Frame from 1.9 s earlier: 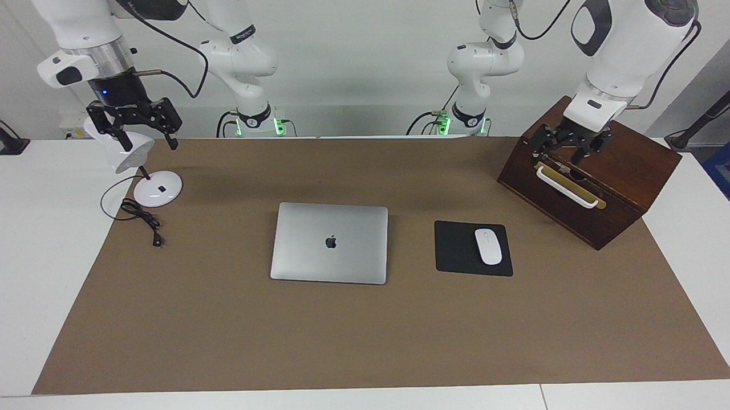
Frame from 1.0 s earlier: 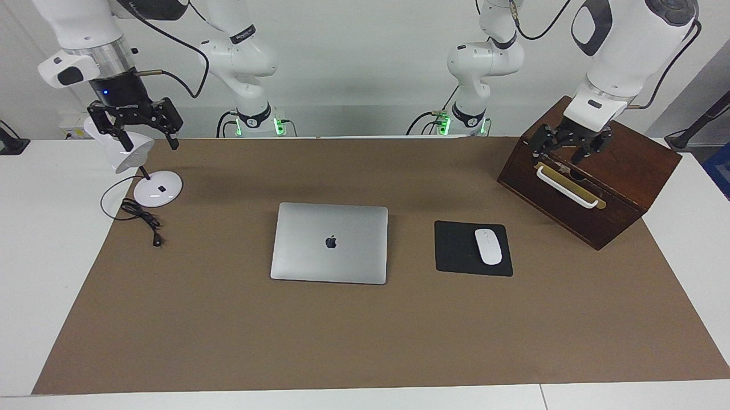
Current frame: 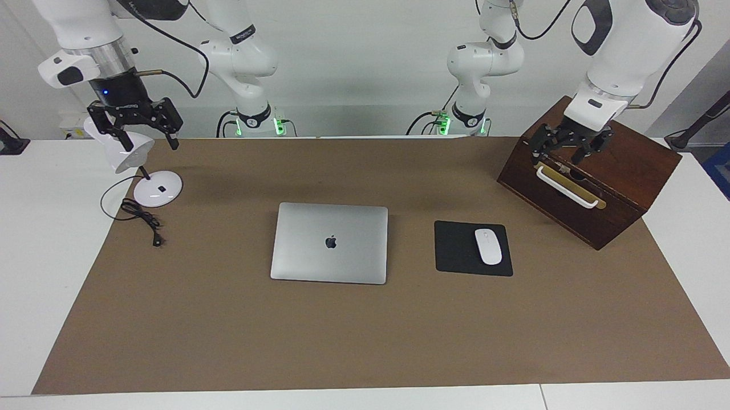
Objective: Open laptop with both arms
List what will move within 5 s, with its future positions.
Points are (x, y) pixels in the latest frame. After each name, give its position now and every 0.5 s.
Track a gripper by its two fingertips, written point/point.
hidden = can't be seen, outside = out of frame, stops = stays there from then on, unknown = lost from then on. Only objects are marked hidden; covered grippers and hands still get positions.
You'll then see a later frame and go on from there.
robot's left gripper: (537, 161)/(575, 160) (538, 161)/(575, 160) (538, 161)/(575, 160) (539, 161)/(576, 160) (542, 161)/(579, 160) (546, 163)/(572, 162) (556, 165)/(557, 165) (554, 169)/(554, 169) (522, 184)/(522, 184) (487, 183)/(488, 183) (453, 180)/(454, 180)
robot's right gripper: (131, 149)/(174, 147) (131, 149)/(174, 147) (131, 149)/(174, 147) (131, 149)/(174, 147) (131, 149)/(174, 147) (118, 150)/(159, 150) (154, 196)/(190, 195) (237, 201)/(264, 200) (294, 188)/(312, 188) (313, 182)/(327, 182) (325, 185)/(339, 186)

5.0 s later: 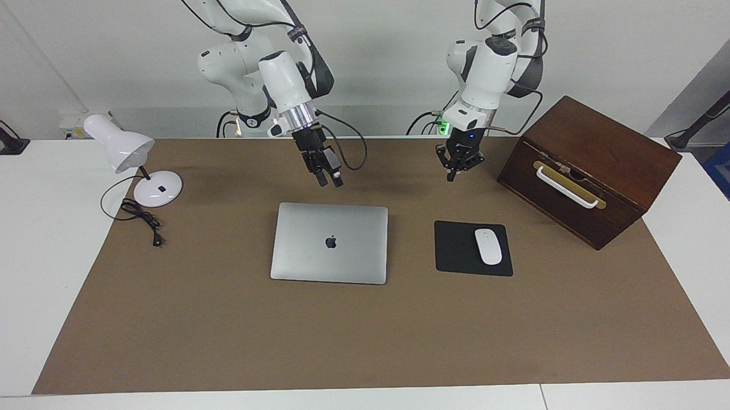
robot's left gripper: (450, 180)/(451, 180) (409, 182)/(409, 182) (386, 188)/(386, 188) (380, 192)/(381, 192) (380, 199)/(381, 200) (373, 208)/(373, 208) (376, 211)/(376, 212) (375, 212)/(375, 212) stops
robot's right gripper: (325, 186)/(339, 187) (325, 195)/(339, 197) (325, 196)/(339, 199) (325, 198)/(339, 201) (325, 202)/(339, 205) (325, 202)/(339, 206) (326, 204)/(340, 208) stops

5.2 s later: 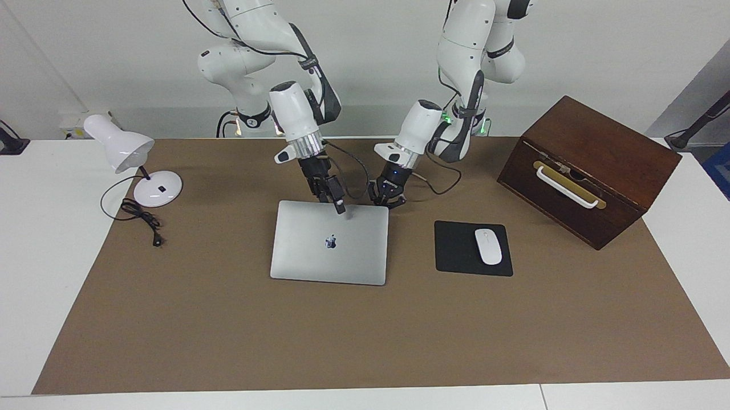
robot's right gripper: (328, 209)/(342, 213) (329, 211)/(344, 217) (327, 214)/(344, 221) (326, 213)/(344, 221) (327, 214)/(346, 223) (318, 216)/(339, 225) (309, 216)/(331, 226) (295, 218)/(319, 229) (284, 224)/(310, 234) (273, 230)/(300, 239) (268, 239)/(296, 248)

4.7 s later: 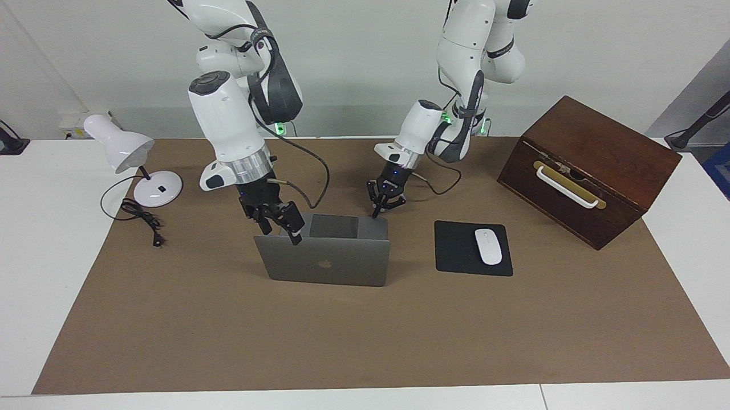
robot's left gripper: (374, 217)/(374, 218) (374, 217)/(374, 218) (374, 217)/(374, 218) (374, 217)/(374, 218) (374, 217)/(374, 217) (374, 215)/(375, 215) (375, 204)/(376, 204) (389, 189)/(390, 189) (400, 167)/(400, 167) (422, 148)/(422, 148) (455, 135)/(456, 135)
robot's right gripper: (269, 233)/(296, 242) (268, 242)/(296, 251) (256, 247)/(286, 255) (220, 243)/(255, 248) (81, 190)/(124, 188) (81, 164)/(124, 163) (146, 167)/(187, 168) (191, 164)/(232, 165) (168, 170)/(210, 168) stops

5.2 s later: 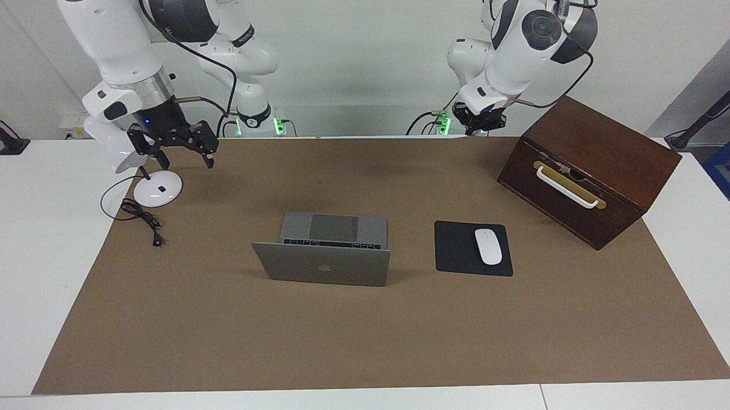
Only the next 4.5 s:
robot's left gripper: (469, 132)/(469, 133) (511, 134)/(511, 134) (552, 143)/(552, 143) (569, 146)/(577, 147) (555, 143)/(592, 146) (565, 142)/(603, 144) (574, 151)/(614, 152) (568, 155)/(607, 156) (567, 157)/(604, 155) unknown
robot's right gripper: (168, 166)/(209, 165) (159, 172)/(199, 171) (155, 175)/(193, 175) stops

